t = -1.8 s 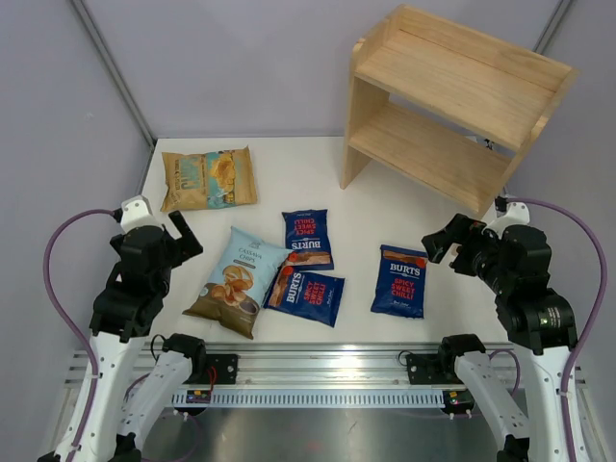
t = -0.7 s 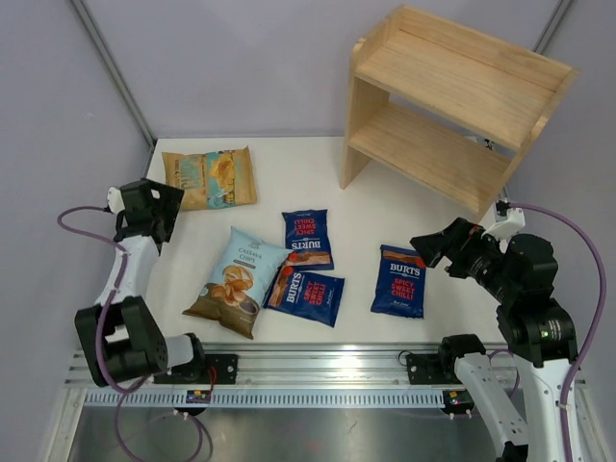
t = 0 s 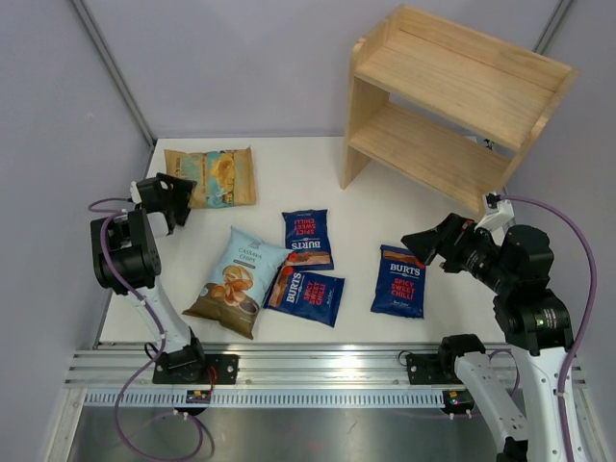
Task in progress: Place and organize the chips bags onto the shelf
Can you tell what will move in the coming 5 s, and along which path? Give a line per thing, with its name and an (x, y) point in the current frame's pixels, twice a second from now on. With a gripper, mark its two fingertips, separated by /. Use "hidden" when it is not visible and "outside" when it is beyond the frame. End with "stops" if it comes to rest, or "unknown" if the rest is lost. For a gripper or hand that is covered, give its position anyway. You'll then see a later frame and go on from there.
yellow and teal chips bag: (210, 178) (216, 170) (219, 154) (247, 142) (290, 159) (326, 171) (349, 176) (358, 191) (387, 189) (412, 171) (421, 144)
robot's left gripper: (188, 208)/(193, 182) (191, 182)/(191, 181) (195, 149)/(195, 149) (217, 124)/(217, 124) (261, 145)/(261, 145) (297, 157)/(297, 157) (315, 167)/(315, 167) (314, 177)/(314, 176) (248, 152)/(256, 146) (223, 182)/(246, 173) (200, 216)/(230, 210)
robot's right gripper: (404, 237)/(429, 242) (403, 231)/(427, 236) (399, 227)/(422, 235) (373, 222)/(387, 226) (332, 225)/(344, 219) (330, 232)/(340, 220) (352, 218)/(357, 212) (363, 232)/(366, 229) (383, 226)/(386, 230) (405, 187)/(408, 196) (411, 158)/(414, 168)

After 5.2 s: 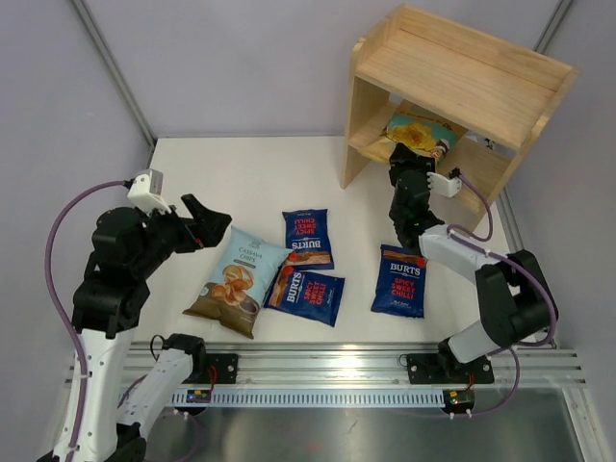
yellow and teal chips bag: (414, 136) (402, 128) (400, 128) (399, 130) stops
light blue cassava chips bag: (239, 280) (239, 280) (239, 280) (239, 280) (239, 280) (239, 280) (239, 279) (238, 261) (250, 228) (272, 213) (293, 205)
robot's left gripper: (197, 220)/(229, 216) (195, 223)/(228, 219) (194, 227)/(227, 222) (199, 228)/(233, 222) (208, 228)/(241, 225) (216, 242)/(247, 241) (234, 254)/(250, 251) (245, 230)/(245, 230) (244, 200)/(244, 200) (262, 190)/(262, 190) (264, 183)/(270, 178)
robot's right gripper: (402, 146)/(404, 156) (390, 134)/(390, 145) (386, 130)/(385, 155) (385, 140)/(385, 171) (365, 171)/(381, 191) (345, 251)/(355, 242) (350, 285)/(350, 264) (336, 262)/(342, 250) (307, 241)/(320, 235) (281, 254)/(296, 239) (293, 246)/(294, 243)

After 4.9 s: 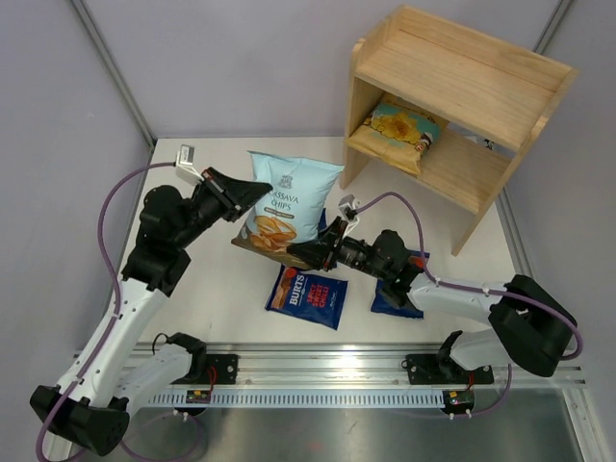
light blue cassava chips bag: (287, 208) (337, 189) (377, 178) (376, 185) (365, 197) (365, 198) (398, 173) (433, 156) (455, 152) (463, 160) (466, 164)
robot's left gripper: (267, 185)/(268, 184) (253, 180)/(272, 192) (311, 220)/(312, 240) (341, 202)/(340, 223) (341, 214)/(341, 218) (338, 221)/(340, 221) (372, 188)/(375, 186) (416, 162)/(421, 159) (443, 152)/(449, 150) (453, 167)/(460, 165) (438, 183)/(464, 178)
robot's right gripper: (290, 246)/(293, 242) (320, 235)/(322, 233) (356, 218)/(357, 217) (362, 228)/(363, 227) (378, 235)/(389, 230) (449, 228)/(465, 233) (473, 238)/(487, 243) (484, 238)/(495, 242) (484, 240)/(494, 243) (484, 240)/(493, 243) (479, 241)/(487, 243)

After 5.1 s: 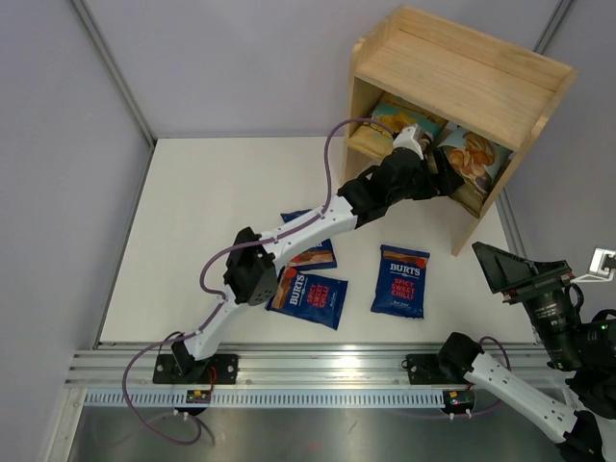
dark blue Burts chips bag: (309, 239) (309, 239) (309, 239) (309, 239) (310, 239) (311, 235) (320, 222) (340, 217) (356, 219) (367, 196) (389, 126)
robot's left gripper: (431, 184)/(461, 180) (399, 197)/(432, 198) (275, 212)/(304, 208) (279, 234)/(297, 229) (296, 239)/(299, 238) (296, 233)/(297, 232) (304, 216)/(304, 216) (320, 219)/(320, 219) (332, 224)/(332, 225) (301, 214)/(310, 217) (257, 227)/(284, 231)
robot's right gripper: (475, 241)/(484, 243) (461, 235)/(477, 238) (375, 255)/(403, 250) (359, 274)/(382, 260) (347, 275)/(370, 260) (348, 269)/(373, 266) (340, 261)/(359, 269) (344, 247)/(355, 249) (356, 246)/(357, 246) (360, 226)/(361, 225) (385, 124)/(386, 124)

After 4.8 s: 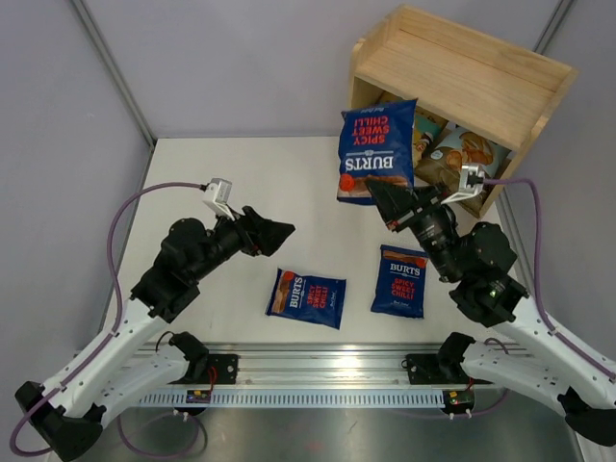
dark blue Burts chips bag: (376, 154) (416, 68) (407, 61) (404, 54) stops
dark blue Burts chips bag: (307, 298) (307, 298) (307, 298) (307, 298) (307, 298) (307, 298) (307, 298) (310, 298) (313, 297) (297, 278) (308, 269)
robot's left gripper: (273, 221)/(293, 225) (230, 234)/(261, 237) (213, 245)/(246, 248) (214, 249)/(247, 253) (217, 251)/(251, 253) (240, 277)/(271, 277) (260, 303)/(286, 302) (277, 294)/(295, 293) (285, 293)/(285, 293) (281, 273)/(281, 273) (284, 270)/(284, 270)
robot's right gripper: (368, 179)/(369, 179) (401, 86)/(401, 87) (394, 71)/(395, 72) (390, 59)/(391, 68) (397, 50)/(402, 82) (391, 93)/(405, 123) (359, 185)/(379, 190) (367, 250)/(383, 243) (371, 270)/(388, 265) (357, 282)/(370, 284) (350, 280)/(356, 283)

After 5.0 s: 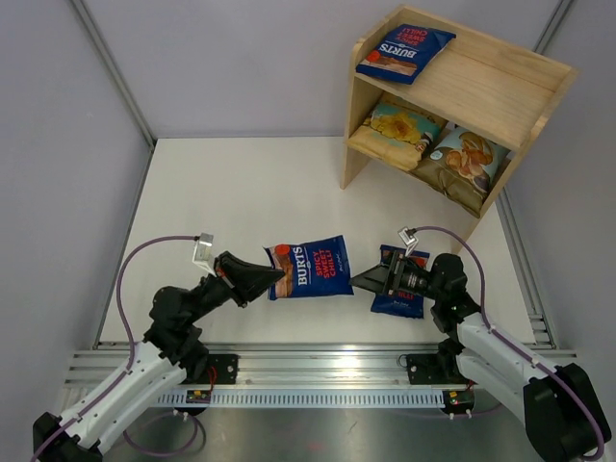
dark blue Burts chips bag: (309, 269) (315, 277) (319, 284) (319, 274) (336, 201) (378, 105) (463, 61) (487, 58) (481, 67) (476, 70) (471, 68)
robot's left gripper: (283, 270)/(283, 270) (281, 279)/(281, 279) (287, 283)/(287, 283) (292, 270)/(290, 283) (235, 237)/(258, 238) (195, 250)/(229, 249) (186, 255)/(220, 255) (186, 256)/(220, 255) (185, 256)/(219, 256) (184, 256)/(218, 256) (181, 257)/(214, 257)
robot's right gripper: (350, 280)/(355, 282) (358, 280)/(353, 279) (353, 285)/(347, 284) (348, 280)/(348, 280) (358, 234)/(358, 234) (396, 130)/(396, 130) (468, 87)/(468, 87) (476, 81)/(476, 81) (468, 92)/(468, 93) (465, 84)/(463, 93) (454, 72)/(451, 88)

